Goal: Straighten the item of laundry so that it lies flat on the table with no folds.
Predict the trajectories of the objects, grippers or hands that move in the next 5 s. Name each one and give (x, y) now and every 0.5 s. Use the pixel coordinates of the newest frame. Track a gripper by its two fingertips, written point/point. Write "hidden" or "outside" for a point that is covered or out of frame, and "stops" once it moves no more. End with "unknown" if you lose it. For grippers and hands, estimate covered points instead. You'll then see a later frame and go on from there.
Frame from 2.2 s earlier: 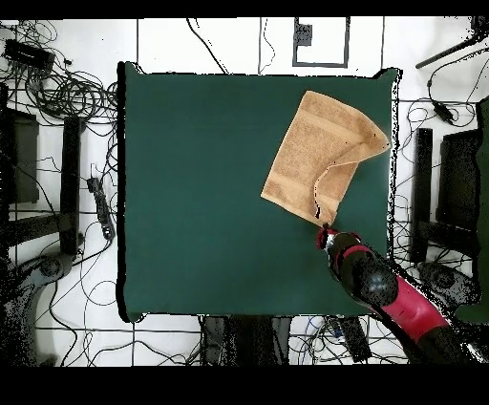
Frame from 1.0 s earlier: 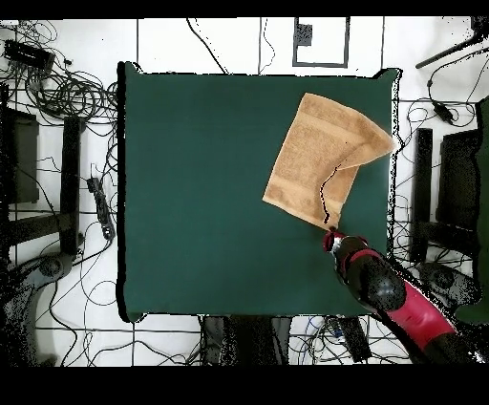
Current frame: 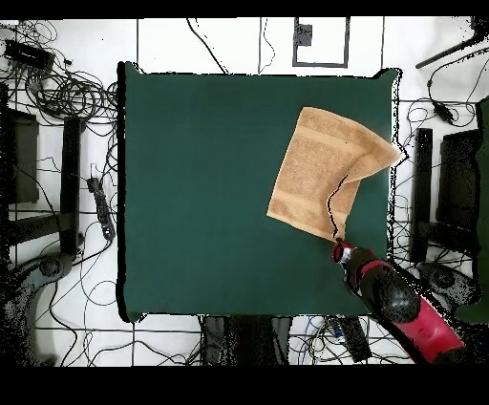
gripper: (339, 241)/(339, 241) (337, 242)/(337, 242) (335, 242)/(335, 242) (337, 242)/(337, 242) (336, 242)/(336, 242) (331, 243)/(331, 243) (330, 243)/(330, 243) (331, 243)/(331, 243) (329, 243)/(330, 243) (320, 243)/(330, 247) (318, 243)/(328, 246)

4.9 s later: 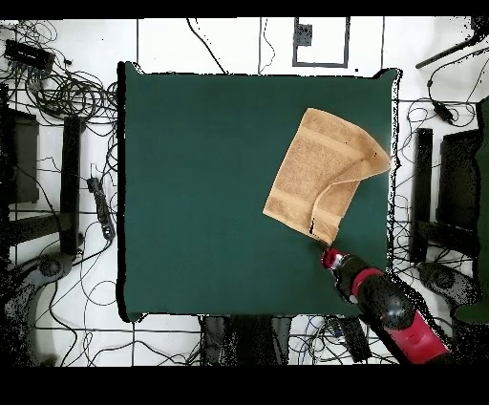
gripper: (318, 243)/(329, 247) (314, 239)/(326, 241) (313, 244)/(326, 245) (321, 257)/(335, 259) (328, 246)/(342, 248) (331, 229)/(347, 229) (342, 216)/(358, 217) (348, 210)/(365, 212) (347, 212)/(363, 213) (345, 213)/(362, 214) (344, 216)/(359, 218)

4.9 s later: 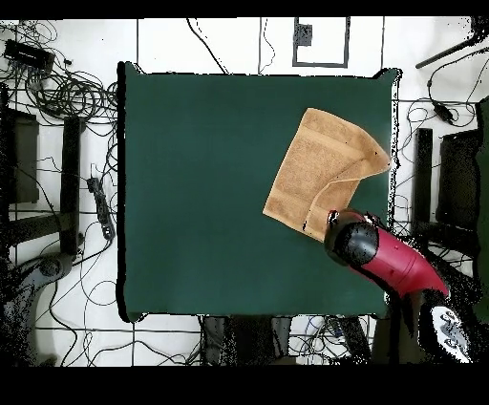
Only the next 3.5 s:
gripper: (344, 217)/(360, 219) (343, 214)/(358, 216) (343, 212)/(359, 215) (346, 209)/(362, 212) (347, 204)/(363, 208) (343, 199)/(358, 203) (341, 197)/(357, 202) (335, 194)/(351, 198)

